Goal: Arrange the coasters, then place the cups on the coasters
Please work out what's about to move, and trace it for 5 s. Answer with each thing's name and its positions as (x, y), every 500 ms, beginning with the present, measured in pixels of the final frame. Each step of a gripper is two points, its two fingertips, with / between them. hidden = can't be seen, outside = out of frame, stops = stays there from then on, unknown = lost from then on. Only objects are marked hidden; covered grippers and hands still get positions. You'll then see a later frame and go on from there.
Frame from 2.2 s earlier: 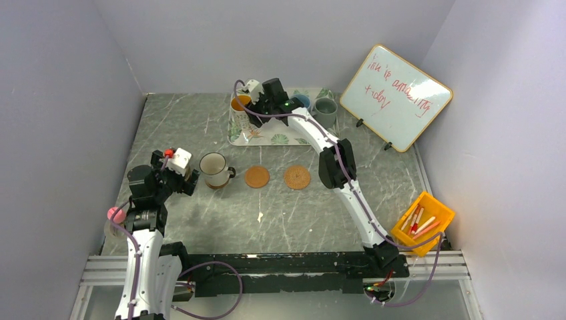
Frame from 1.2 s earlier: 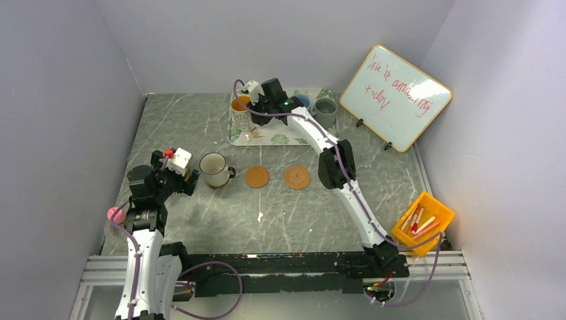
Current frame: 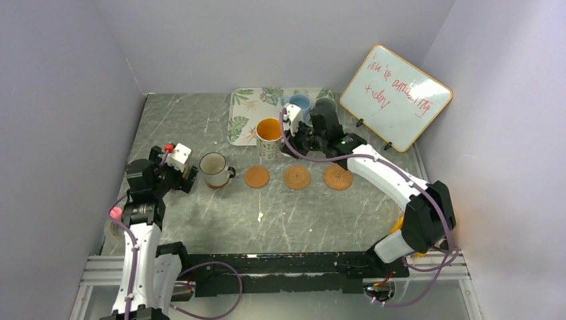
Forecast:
patterned mug with orange interior: (271, 139) (254, 157) (256, 160) (256, 162) (256, 164) stops
robot's left gripper: (170, 158)/(194, 171) (175, 167)/(199, 180) stops
robot's right gripper: (281, 149)/(283, 145) (265, 165)/(267, 161) (267, 168)/(270, 164) (267, 170)/(270, 166) (266, 172)/(269, 169) stops

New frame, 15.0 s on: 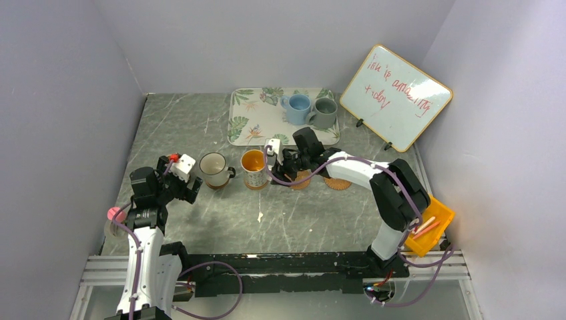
robot's right gripper: (271, 183)/(273, 170) (279, 170)/(285, 147) (298, 124)/(318, 110) (304, 109)/(327, 103) (310, 110)/(332, 107) (310, 110)/(333, 107) (313, 114)/(335, 110) (320, 121)/(340, 119) (319, 121)/(335, 119) (318, 116)/(333, 115) (317, 118)/(331, 116)

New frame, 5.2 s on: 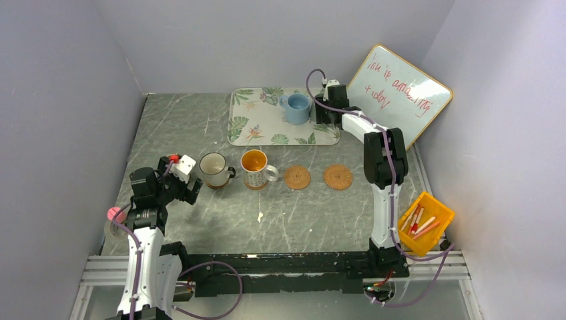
blue mug: (296, 109) (295, 109) (293, 110) (293, 110) (293, 110) (293, 110) (293, 110) (293, 110) (293, 110) (292, 110) (286, 114)
robot's right gripper: (317, 119)/(329, 117) (320, 117)/(323, 117) (322, 122)/(326, 121) (324, 116)/(328, 115) (324, 118)/(328, 118) (324, 119)/(327, 119) (323, 125)/(326, 124) (318, 116)/(336, 114) (312, 70)/(336, 67) (289, 94)/(310, 85) (283, 102)/(302, 92)

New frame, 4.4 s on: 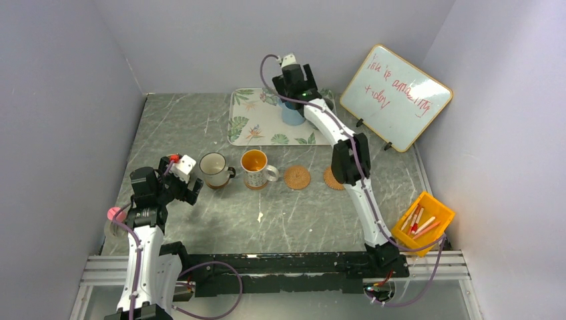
blue mug: (293, 110) (286, 113) (280, 117) (280, 117) (280, 117) (286, 115) (291, 114) (293, 112) (294, 110) hidden hidden
robot's right gripper: (289, 92)/(310, 84) (284, 99)/(304, 90) (278, 114)/(294, 104) (281, 105)/(299, 95) (291, 111)/(309, 100) (300, 100)/(318, 88) (267, 102)/(285, 88) (273, 112)/(291, 98) (282, 128)/(299, 114) (286, 128)/(304, 116) (285, 136)/(296, 120)

